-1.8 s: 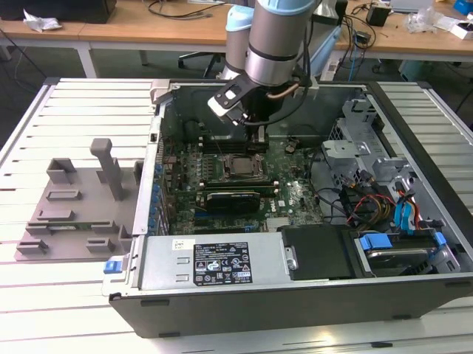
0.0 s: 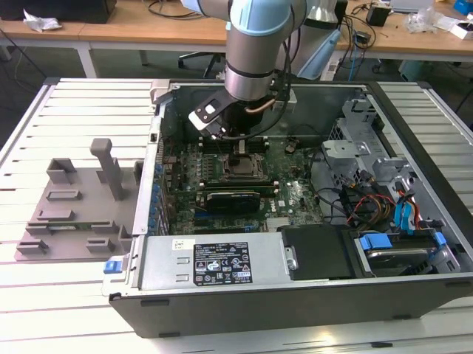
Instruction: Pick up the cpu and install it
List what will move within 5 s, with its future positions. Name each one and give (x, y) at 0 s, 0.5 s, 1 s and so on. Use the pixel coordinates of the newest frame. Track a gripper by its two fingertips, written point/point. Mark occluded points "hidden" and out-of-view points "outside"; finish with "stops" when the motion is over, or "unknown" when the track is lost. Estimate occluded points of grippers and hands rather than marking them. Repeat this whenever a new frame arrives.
gripper: (233, 165)/(233, 164) (232, 165)/(232, 165) (237, 166)/(237, 165) (238, 160)/(238, 160) (239, 154)/(239, 154) (239, 149)/(239, 148) stops

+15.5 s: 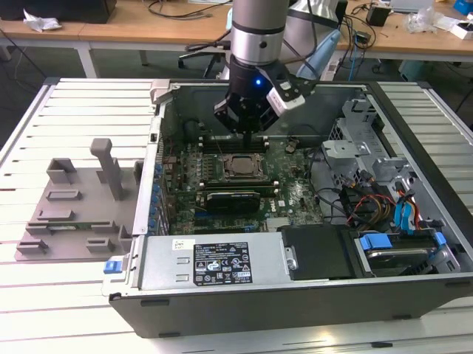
gripper: (245, 148)/(245, 148) (246, 141)/(246, 141) (246, 141)/(246, 141) (244, 141)/(244, 141) (237, 141)/(237, 141) (231, 142)/(231, 142) (226, 142)/(225, 142) (221, 142)/(221, 142) (218, 142)/(218, 142) (215, 142)/(215, 142) (212, 140)/(211, 140)

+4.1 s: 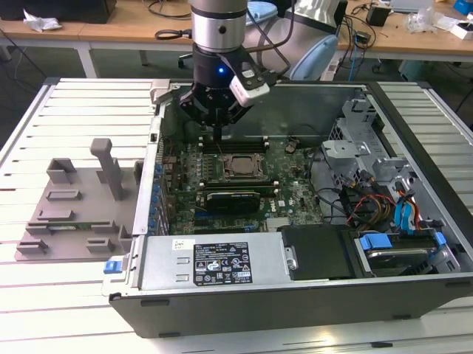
gripper: (217, 142)/(217, 142) (214, 142)/(214, 142) (211, 139)/(211, 139) (208, 135)/(208, 135) (206, 134)/(206, 134) (207, 136)/(207, 136) (210, 136)/(210, 136) (213, 136)/(212, 136) (216, 136)/(216, 136) (219, 136)/(218, 136) (221, 136)/(220, 136)

